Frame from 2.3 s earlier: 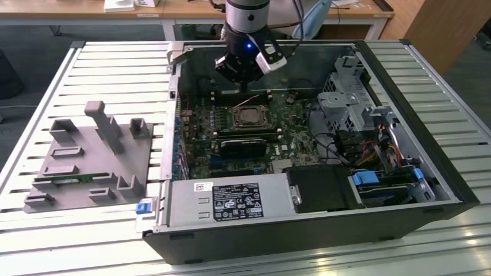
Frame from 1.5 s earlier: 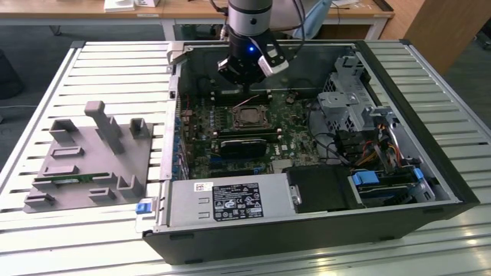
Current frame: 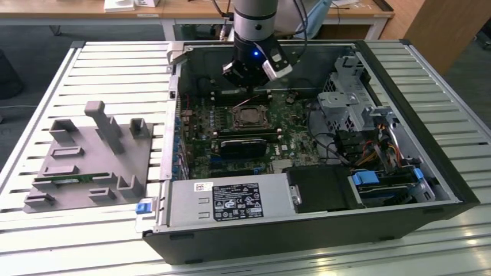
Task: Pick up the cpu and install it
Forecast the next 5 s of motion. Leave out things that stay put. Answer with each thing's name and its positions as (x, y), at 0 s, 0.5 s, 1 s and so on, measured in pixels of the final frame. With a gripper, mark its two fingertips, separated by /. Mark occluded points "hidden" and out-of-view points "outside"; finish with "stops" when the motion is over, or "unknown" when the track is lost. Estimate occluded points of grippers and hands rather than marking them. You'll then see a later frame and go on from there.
gripper: (248, 99)/(248, 99) (249, 99)/(249, 99) (251, 100)/(251, 100) (253, 102)/(253, 102) (254, 104)/(254, 104) (254, 105)/(254, 105) stops

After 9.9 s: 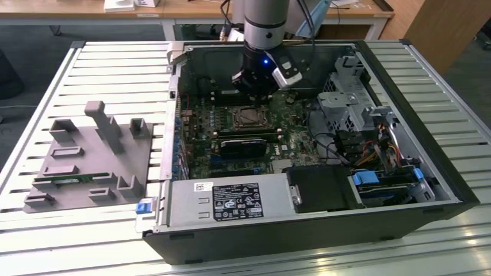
gripper: (256, 109)/(256, 109) (257, 104)/(257, 104) (257, 101)/(257, 101) (258, 103)/(258, 103) (259, 108)/(258, 108) (259, 112)/(259, 113) (258, 114)/(258, 114) (259, 120)/(259, 120) (254, 122)/(254, 122) (249, 123)/(249, 123) (249, 125)/(249, 125)

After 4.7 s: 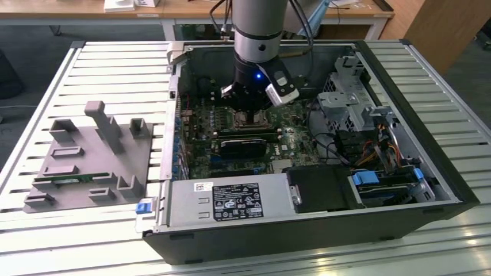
gripper: (249, 124)/(249, 124) (248, 125)/(248, 125) (247, 126)/(247, 126) (246, 128)/(245, 128) (242, 128)/(241, 128) (239, 128)/(239, 129) stops

